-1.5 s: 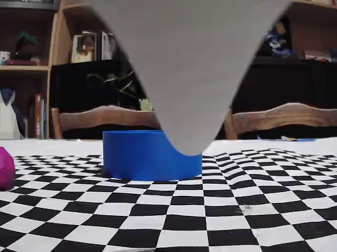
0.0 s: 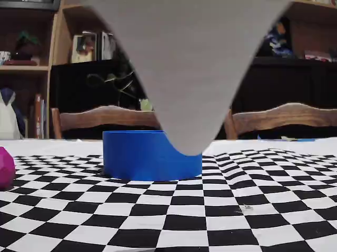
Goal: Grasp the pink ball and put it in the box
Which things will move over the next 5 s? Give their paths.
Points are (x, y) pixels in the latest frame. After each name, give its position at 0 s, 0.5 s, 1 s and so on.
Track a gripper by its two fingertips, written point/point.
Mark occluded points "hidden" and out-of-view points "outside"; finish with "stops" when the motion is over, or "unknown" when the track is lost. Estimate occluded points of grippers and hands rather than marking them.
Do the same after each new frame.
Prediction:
white robot gripper: (186, 150)/(190, 154) (186, 150)/(190, 154) (186, 150)/(190, 154) (186, 150)/(190, 154) (186, 124)/(189, 128) (185, 81)/(188, 85) (184, 38)/(186, 42) outside outside outside outside

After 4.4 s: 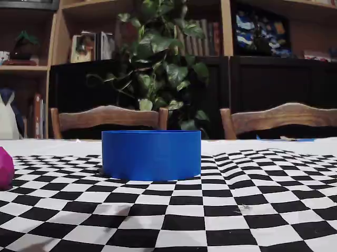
pink faceted ball: (0, 168) (0, 168) (8, 168) (45, 168) (83, 168) (116, 167) (130, 167) (145, 167) stops
white robot gripper: outside outside outside outside outside outside outside outside (110, 35)/(207, 32) (111, 45)/(207, 43) (113, 63)/(207, 61)

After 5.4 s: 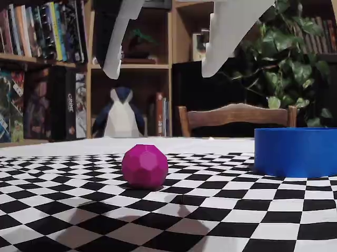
pink faceted ball: (145, 167) (151, 167) (152, 167) stops
white robot gripper: (114, 78)/(206, 76) (114, 87)/(207, 86) (116, 89)/(206, 88) (119, 92)/(205, 90) (121, 95)/(204, 94) (123, 103)/(204, 102) (125, 111)/(203, 111) (126, 118)/(202, 118) (128, 126)/(202, 125) (129, 133)/(201, 132) (130, 140)/(201, 139)

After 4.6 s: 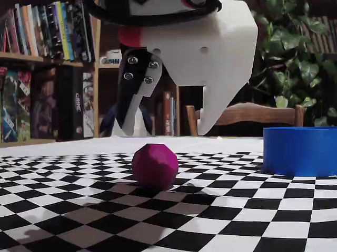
pink faceted ball: (155, 166) (155, 166) (155, 166) (155, 166) (157, 166) (158, 166) (159, 166) (159, 166) (159, 166) (159, 166) (167, 165)
white robot gripper: (130, 134)/(201, 134) (130, 141)/(201, 141) (130, 148)/(201, 148) (131, 155)/(202, 154) (131, 157)/(201, 156) (131, 158)/(201, 158) (132, 160)/(201, 160) (132, 162)/(201, 162) (133, 164)/(201, 164) (132, 166)/(201, 166) (140, 167)/(201, 167)

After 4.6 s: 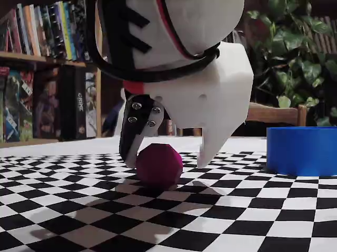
pink faceted ball: (159, 166) (168, 165) (178, 165) (178, 164) (178, 113) (177, 94) (177, 85) (177, 84) (177, 82) (177, 79) (177, 76)
white robot gripper: (132, 167)/(201, 167) (142, 167)/(201, 166) (152, 166)/(202, 166) (152, 166)/(202, 165) (151, 116)/(203, 116) (150, 98)/(203, 97) (150, 89)/(203, 88) (150, 89)/(203, 87) (150, 87)/(203, 85) (150, 83)/(203, 81) (150, 80)/(203, 78)

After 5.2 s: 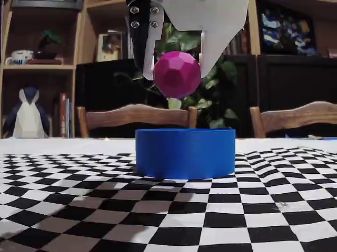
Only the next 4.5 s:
pink faceted ball: (177, 75) (177, 77) (177, 80) (177, 85) (177, 90) (177, 94) (177, 98) (177, 102) (177, 104) (176, 106)
white robot gripper: (150, 79)/(203, 77) (151, 82)/(201, 79) (153, 84)/(199, 82) (155, 88)/(198, 86) (156, 93)/(197, 90) (157, 97)/(196, 94) (157, 100)/(196, 98) (157, 104)/(195, 101) (157, 106)/(195, 103) (156, 108)/(195, 105)

